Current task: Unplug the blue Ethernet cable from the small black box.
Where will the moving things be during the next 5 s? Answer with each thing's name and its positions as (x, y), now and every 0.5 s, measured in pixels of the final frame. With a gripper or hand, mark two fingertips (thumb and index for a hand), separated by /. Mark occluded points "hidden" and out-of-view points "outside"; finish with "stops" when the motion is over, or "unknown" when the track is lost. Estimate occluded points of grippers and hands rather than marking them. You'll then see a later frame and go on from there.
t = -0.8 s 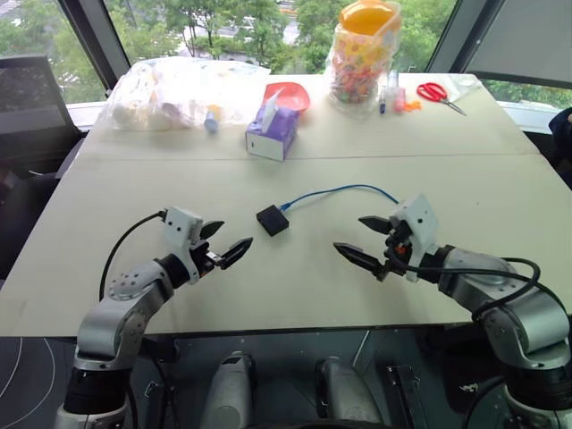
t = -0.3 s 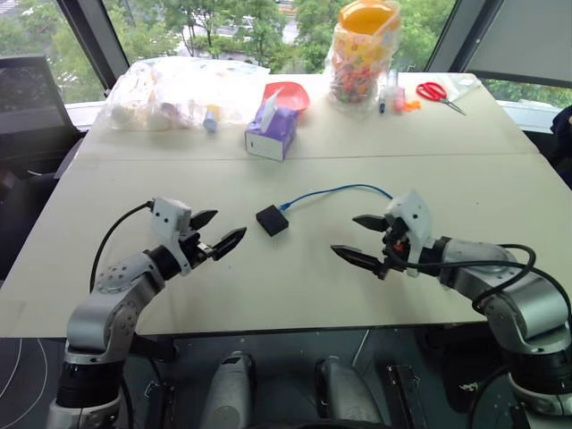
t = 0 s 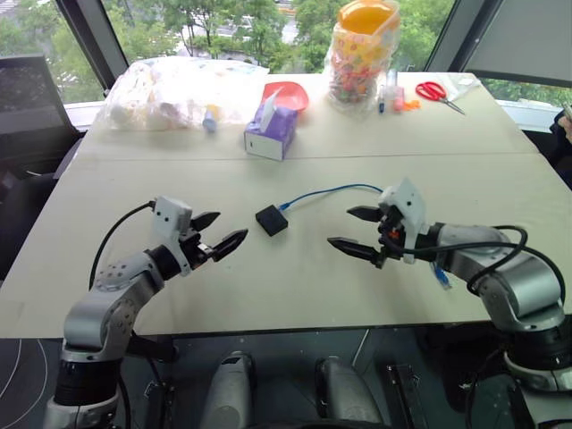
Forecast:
small black box: (273, 220) (265, 221) (260, 223) (255, 225) (260, 210) (258, 194) (252, 192) (248, 207) (245, 218) (247, 221) (249, 223)
blue Ethernet cable: (386, 194) (379, 192) (375, 192) (371, 193) (377, 196) (381, 198) (379, 199) (374, 208) (368, 216) (367, 218) (368, 223)
left gripper: (221, 213)/(248, 229) (217, 210)/(246, 227) (210, 212)/(241, 229) (207, 212)/(238, 229) (208, 203)/(237, 220) (230, 192)/(250, 209) (253, 192)/(263, 205) (254, 209)/(261, 219) (253, 219)/(258, 233) (254, 220)/(259, 236) (256, 222)/(260, 237)
right gripper: (347, 211)/(327, 240) (317, 175)/(305, 206) (287, 187)/(280, 219) (271, 202)/(268, 223) (277, 198)/(277, 206) (280, 181)/(280, 188) (277, 175)/(277, 184) (278, 181)/(278, 214) (272, 197)/(271, 233) (267, 207)/(266, 223) (269, 213)/(268, 221)
human hand: (567, 110)/(559, 121) (567, 99)/(552, 110) (562, 104)/(543, 112) (557, 107)/(538, 117) (556, 110)/(539, 120) (555, 113)/(538, 124) (554, 115)/(538, 125) (558, 114)/(543, 123) stops

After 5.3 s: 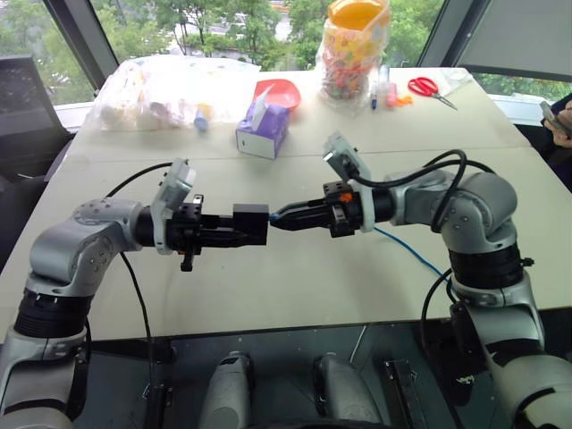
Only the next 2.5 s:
small black box: (250, 224) (250, 227) (232, 231) (248, 219) (262, 215) (271, 212)
blue Ethernet cable: (370, 226) (370, 229) (424, 229) (426, 220) (428, 212) (429, 208)
left gripper: (257, 223)/(261, 239) (257, 226)/(260, 240) (240, 231)/(245, 244) (251, 215)/(262, 232) (260, 206)/(278, 228) (258, 202)/(281, 227)
right gripper: (271, 215)/(270, 223) (271, 218)/(269, 225) (318, 204)/(317, 209) (330, 192)/(318, 200) (348, 194)/(323, 206) (362, 199)/(329, 214)

